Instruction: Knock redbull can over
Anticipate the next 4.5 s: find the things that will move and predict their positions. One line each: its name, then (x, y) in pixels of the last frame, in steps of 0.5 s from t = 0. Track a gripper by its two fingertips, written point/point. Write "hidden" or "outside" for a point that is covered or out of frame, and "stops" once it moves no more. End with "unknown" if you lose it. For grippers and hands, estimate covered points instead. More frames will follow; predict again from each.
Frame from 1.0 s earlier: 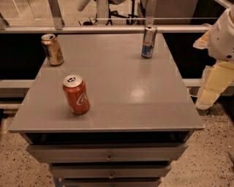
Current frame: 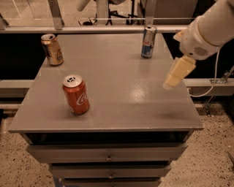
blue and silver Red Bull can: (149, 42) (149, 42) (149, 42) (149, 42) (149, 42) (149, 42) (145, 43) (137, 47) (123, 56) (124, 58)
white robot gripper with yellow fingers: (167, 87)/(174, 37) (152, 75)/(163, 35) (142, 66)/(153, 34) (139, 61)/(148, 34) (137, 61)/(146, 34) (139, 62)/(145, 36) (139, 63)/(142, 37) (136, 65)/(136, 38) (129, 67)/(127, 37) (130, 68)/(127, 36)

